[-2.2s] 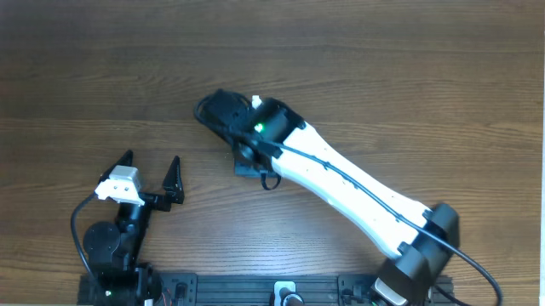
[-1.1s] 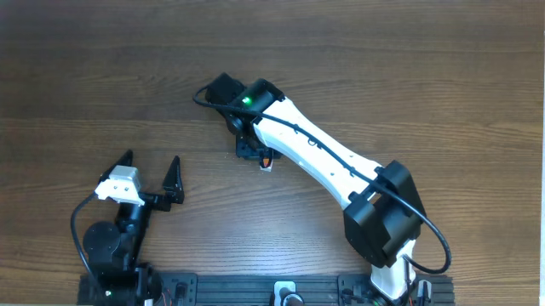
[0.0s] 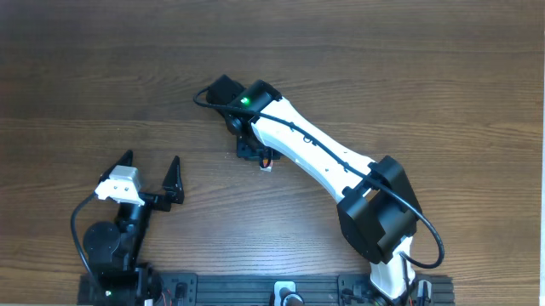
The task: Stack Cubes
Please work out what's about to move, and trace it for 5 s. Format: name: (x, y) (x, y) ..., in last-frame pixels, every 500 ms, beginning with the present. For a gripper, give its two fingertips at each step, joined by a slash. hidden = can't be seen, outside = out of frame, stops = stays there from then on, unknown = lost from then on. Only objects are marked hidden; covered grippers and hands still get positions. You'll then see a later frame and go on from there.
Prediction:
robot's right gripper: (266, 152)/(270, 152) (264, 152)/(271, 152) (262, 152)/(272, 151) (246, 152)/(287, 151) (277, 144)/(323, 148) (291, 165)/(332, 169) (300, 170)/(338, 175) (298, 165)/(336, 170) (309, 163)/(335, 165) (315, 163)/(330, 165) (319, 164)/(325, 164)

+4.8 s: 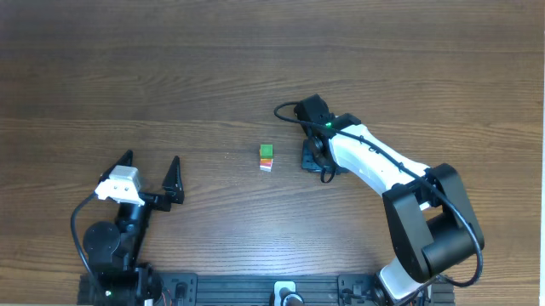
robot's right gripper: (317, 163)/(327, 164) (320, 164)/(325, 165) (316, 158)/(322, 158) (285, 141)/(292, 141) (273, 143)/(279, 143) (269, 145)/(275, 144) (265, 143)/(271, 142) stops

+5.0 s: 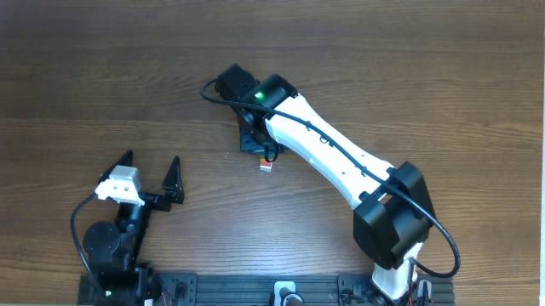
robot's right gripper: (264, 146)/(270, 146) (262, 146)/(272, 145) (246, 146)/(286, 144) (250, 140)/(291, 138) (252, 115)/(293, 111) (297, 31)/(343, 36) (399, 5)/(456, 21) (417, 98)/(468, 113) (398, 143)/(445, 153) (386, 152)/(430, 160) (383, 155)/(426, 162)

